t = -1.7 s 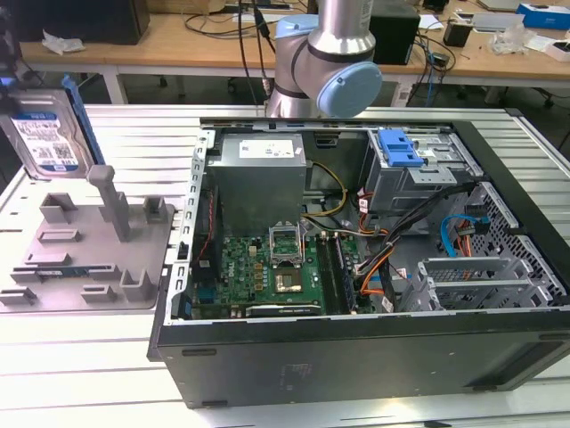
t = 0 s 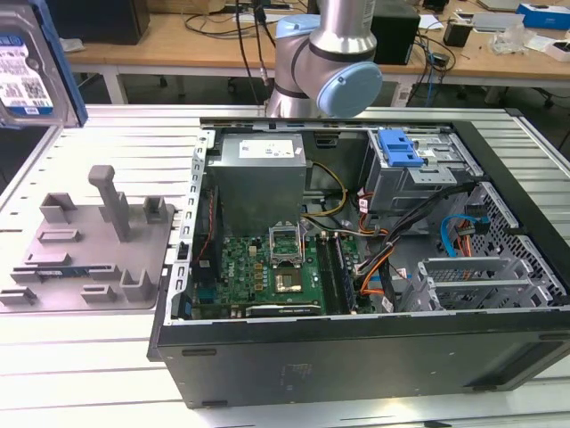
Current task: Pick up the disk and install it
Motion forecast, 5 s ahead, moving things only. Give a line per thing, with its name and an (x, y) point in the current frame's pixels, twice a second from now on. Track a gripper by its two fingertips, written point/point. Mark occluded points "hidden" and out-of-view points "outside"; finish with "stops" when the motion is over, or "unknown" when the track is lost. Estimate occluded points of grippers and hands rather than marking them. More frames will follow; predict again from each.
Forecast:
hard disk in blue caddy: (21, 68) (18, 58) (19, 52) (27, 53) (48, 57) (71, 61) (97, 65) (123, 70) (147, 76) (165, 83) (183, 90)
gripper: outside outside outside outside (6, 19)/outside (32, 22)/(21, 32) (63, 26)/(53, 36) (86, 29)/(77, 39) (113, 34)/(106, 45) (132, 39)/(126, 50) (148, 46)/(143, 58)

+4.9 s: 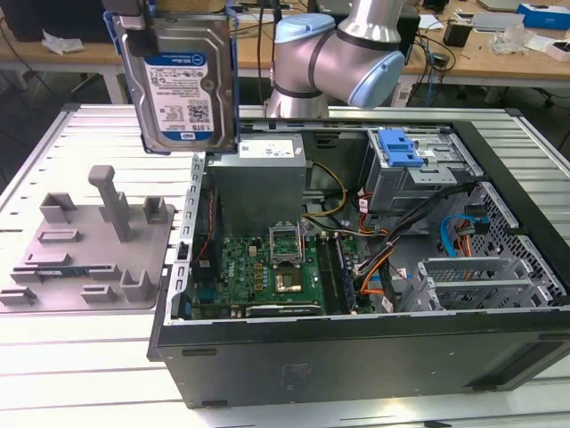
hard disk in blue caddy: (180, 88) (194, 96) (209, 103) (223, 110) (254, 120) (288, 131) (322, 142) (349, 150) (364, 154) (371, 156) (373, 157)
gripper: (143, 44)/(137, 55) (160, 51)/(155, 64) (171, 58)/(167, 70) (191, 67)/(188, 80) (213, 73)/(211, 88) (239, 81)/(238, 96) (279, 91)/(281, 107) (318, 100)/(322, 117) (337, 106)/(343, 124) stops

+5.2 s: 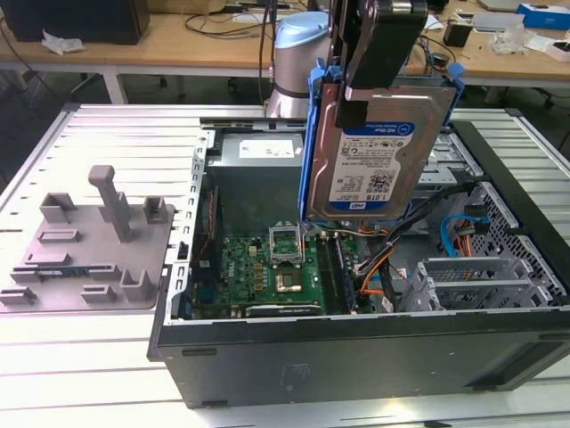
hard disk in blue caddy: (373, 157) (374, 158) (374, 159) (377, 167) (386, 173) (397, 175) (425, 180) (449, 183) (471, 185) (499, 185) (519, 185)
gripper: (340, 107)/(346, 125) (341, 107)/(347, 125) (341, 109)/(347, 127) (343, 117)/(349, 136) (350, 122)/(356, 141) (364, 123)/(371, 143) (387, 127)/(396, 147) (415, 131)/(426, 152) (443, 132)/(456, 153) (478, 133)/(493, 153) (496, 133)/(512, 154)

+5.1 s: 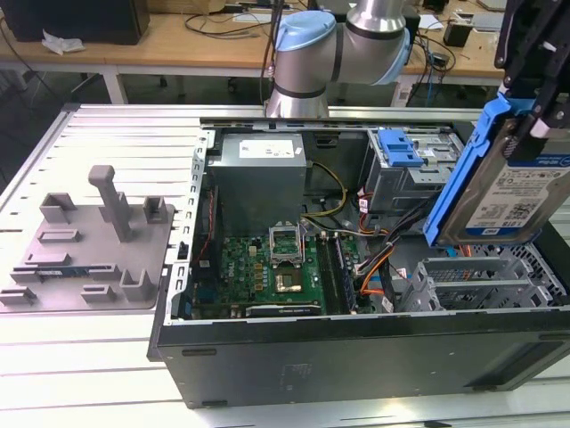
hard disk in blue caddy: (522, 185) (526, 187) (528, 191) (527, 193) (528, 196) (529, 197) (529, 198) (529, 199) (530, 200) stops
gripper: (498, 133)/(514, 154) (504, 135)/(521, 156) (504, 139)/(520, 160) (504, 143)/(520, 164) (505, 146)/(521, 166) (505, 147)/(522, 168) (505, 148)/(522, 168) (506, 148)/(522, 169) (506, 149)/(523, 170) (506, 151)/(522, 172) (504, 154)/(520, 175)

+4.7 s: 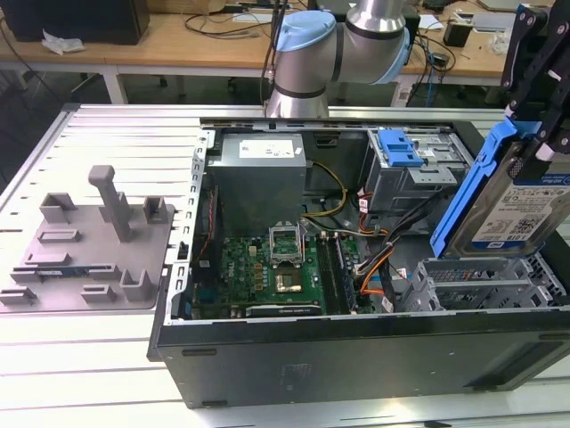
hard disk in blue caddy: (529, 202) (528, 205) (527, 207) (527, 209) (526, 211) (526, 214) (525, 216) (524, 218) (523, 220) (522, 222) (521, 224)
gripper: (505, 153)/(521, 173) (503, 156)/(519, 176) (503, 159)/(519, 180) (503, 161)/(519, 182) (502, 163)/(518, 184) (502, 165)/(517, 186) (502, 168)/(518, 189) (501, 170)/(516, 191) (500, 172)/(515, 193) stops

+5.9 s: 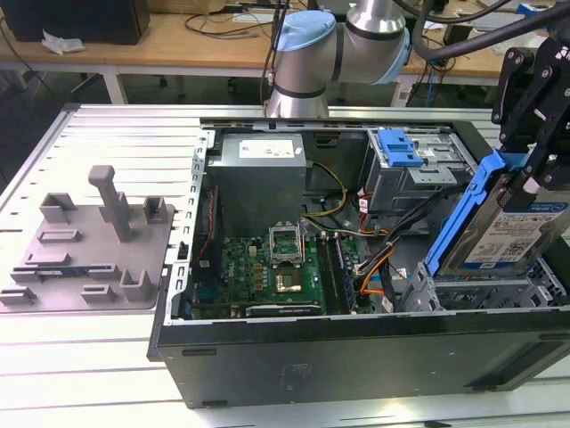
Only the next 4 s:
hard disk in blue caddy: (519, 228) (517, 232) (515, 235) (499, 253) (484, 270) (468, 287) (459, 298) stops
gripper: (496, 181)/(511, 202) (494, 185)/(508, 206) (492, 188)/(506, 210) (490, 192)/(504, 213) (488, 196)/(501, 217) (478, 203)/(496, 234) (476, 201)/(498, 238) (469, 189)/(490, 223) (465, 182)/(487, 211)

